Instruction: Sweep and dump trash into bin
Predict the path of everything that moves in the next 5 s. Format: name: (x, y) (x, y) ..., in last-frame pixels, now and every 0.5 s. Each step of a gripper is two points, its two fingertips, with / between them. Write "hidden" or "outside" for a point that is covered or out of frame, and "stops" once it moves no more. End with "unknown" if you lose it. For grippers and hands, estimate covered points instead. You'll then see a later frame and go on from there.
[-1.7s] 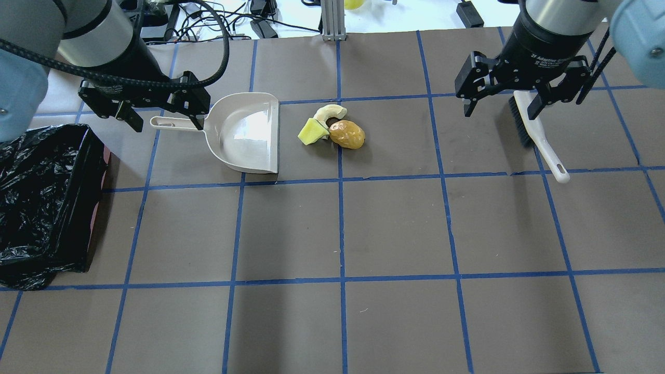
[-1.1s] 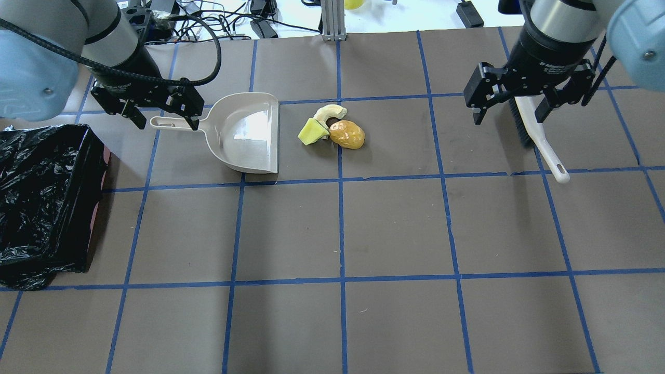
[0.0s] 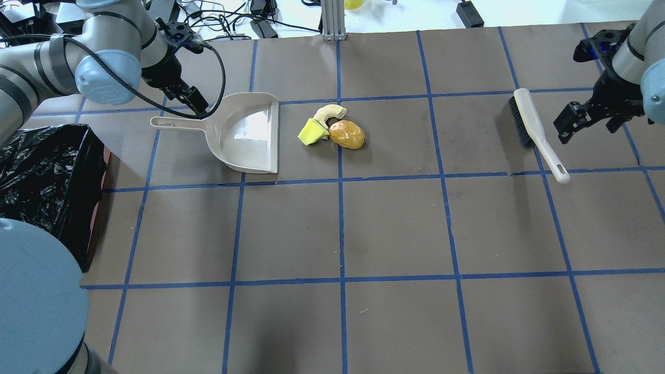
white hand brush with black bristles: (535, 130) (535, 130) (535, 130) (535, 130) (535, 130) (535, 130) (535, 130) (535, 130) (529, 127) (510, 114) (457, 119)
robot's left gripper: (176, 101)/(203, 117) (173, 97)/(181, 124) (182, 104)/(174, 133) (186, 117)/(175, 146) (182, 122)/(177, 144) (182, 127)/(180, 137) stops
robot's right gripper: (563, 140)/(608, 130) (554, 152)/(594, 143) (545, 162)/(583, 154) (543, 168)/(577, 161) (542, 172)/(574, 165) (543, 172)/(569, 167) (544, 170)/(568, 166) (547, 171)/(562, 168) (549, 169)/(560, 167) (523, 152)/(534, 151) (451, 150)/(462, 150)

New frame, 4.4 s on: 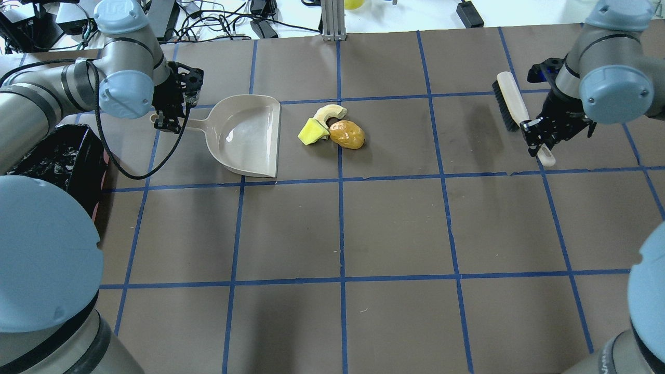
white hand brush with black bristles: (517, 113) (464, 118) (412, 123) (386, 128) (367, 130) (346, 128) (317, 132) (289, 137) (263, 142) (243, 145) (249, 131)
yellow sponge piece: (313, 132) (313, 132) (313, 132) (313, 132) (311, 132) (299, 132) (281, 129) hidden hidden hidden hidden
pale curved croissant: (329, 114) (329, 114) (329, 114) (329, 114) (329, 115) (320, 117) (296, 115) hidden hidden hidden hidden
golden-brown bread roll: (347, 134) (347, 134) (347, 134) (347, 134) (344, 134) (329, 133) hidden hidden hidden hidden (231, 151)
robot's right gripper: (531, 154)/(542, 152) (458, 149)/(470, 149) (409, 161)/(420, 162) (377, 167)/(389, 167) (365, 167)/(376, 168) (343, 165)/(354, 165) (320, 169)/(331, 170) (287, 173)/(298, 175) (258, 178)/(268, 180) (231, 183)/(242, 186) (241, 168)/(252, 171)

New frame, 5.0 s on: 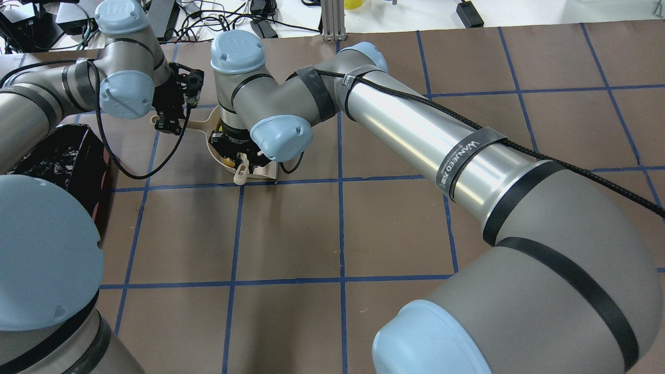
beige dustpan: (239, 135) (234, 130) (196, 124) (107, 128) (39, 140) hidden hidden hidden hidden hidden (124, 100)
white hand brush with black bristles: (247, 132) (314, 94) (408, 74) (478, 93) (516, 111) (535, 121) (537, 126) (534, 131) (533, 135) (533, 138) (533, 140)
yellow sponge piece: hidden (224, 123) (189, 119) (101, 123) hidden hidden hidden (24, 199) stops
pale curved croissant: hidden (244, 114) (212, 110) (126, 112) hidden hidden hidden (51, 179) stops
golden-brown bread roll: (231, 151) (232, 147) (194, 142) (99, 149) hidden hidden (45, 196) (62, 180) (66, 177) stops
robot's left gripper: (183, 125)/(181, 135) (183, 124)/(181, 134) (141, 123)/(137, 134) (41, 131)/(35, 143) outside outside outside outside outside outside (55, 75)/(49, 87)
robot's right gripper: (241, 169)/(252, 172) (296, 138)/(308, 141) (408, 117)/(422, 117) (489, 137)/(503, 137) (533, 152)/(547, 151) (546, 163)/(558, 162) (546, 168)/(558, 167) (544, 171)/(555, 171) (543, 172)/(555, 171) (540, 171)/(560, 169) (545, 156)/(588, 152)

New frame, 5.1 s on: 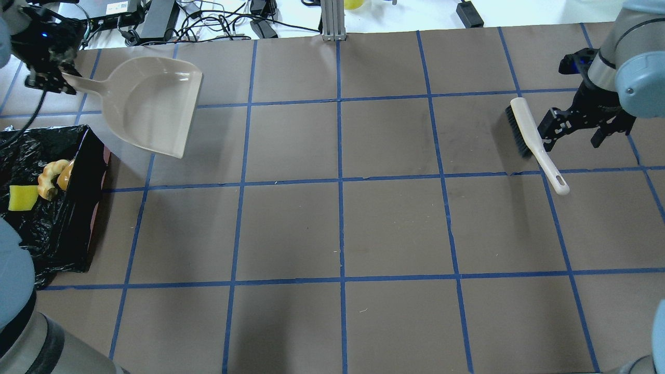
beige dustpan: (146, 102) (208, 115) (232, 126) (235, 128) (236, 131) stops
robot's left gripper: (81, 83)/(75, 95) (152, 104)/(149, 115) (176, 115)/(173, 125) (182, 118)/(179, 129) (182, 120)/(180, 131) (183, 122)/(179, 136) (178, 101)/(170, 131) (151, 84)/(151, 119) (119, 86)/(134, 123) (103, 118)/(141, 142) (104, 136)/(157, 137)
robot's right gripper: (547, 149)/(591, 145) (536, 129)/(584, 132) (497, 138)/(549, 138) (481, 142)/(534, 140) (487, 143)/(542, 139) (472, 135)/(529, 133) (470, 135)/(528, 133) (467, 141)/(524, 140) stops

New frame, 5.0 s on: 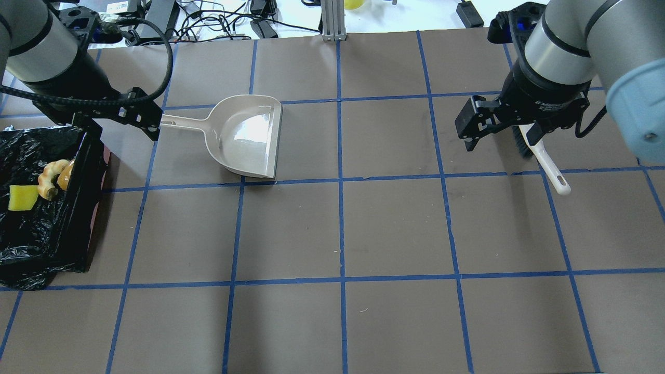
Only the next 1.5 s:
robot's left gripper: (103, 136)/(156, 137) (141, 133)/(194, 130) (140, 123)/(193, 121) (136, 118)/(190, 117)

